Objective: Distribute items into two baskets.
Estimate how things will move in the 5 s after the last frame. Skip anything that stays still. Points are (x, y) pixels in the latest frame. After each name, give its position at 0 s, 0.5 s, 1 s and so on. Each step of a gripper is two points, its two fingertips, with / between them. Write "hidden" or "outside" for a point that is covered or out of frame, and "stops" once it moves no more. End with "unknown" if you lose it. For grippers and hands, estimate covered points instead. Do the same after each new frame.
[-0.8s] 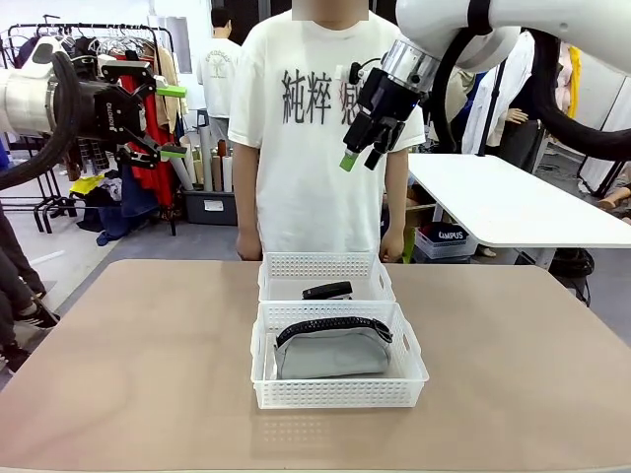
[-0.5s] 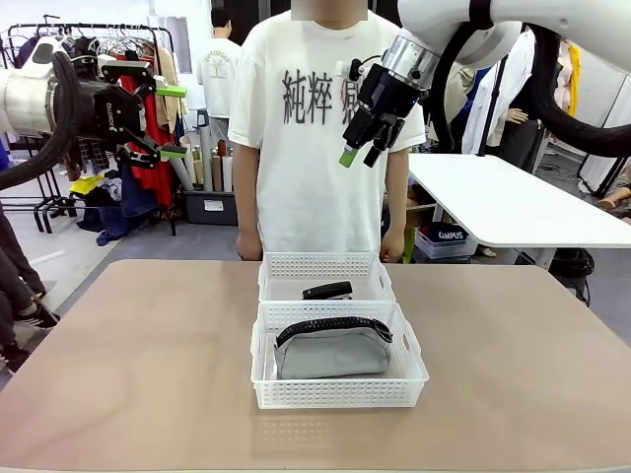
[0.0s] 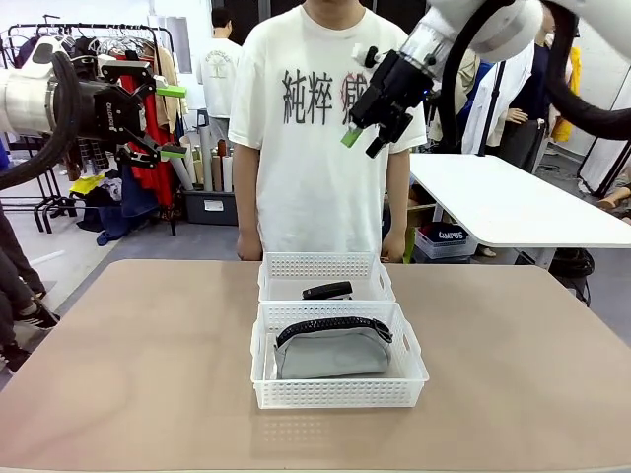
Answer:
robot's right gripper: (370, 154)/(347, 140) (397, 131)/(374, 101) (436, 122)/(420, 81) (444, 128)/(430, 87) (443, 128)/(429, 86) (444, 129)/(430, 87) (470, 138)/(460, 90) (491, 142)/(483, 92) (495, 158)/(490, 105) (482, 166)/(480, 114) (468, 161)/(470, 108)

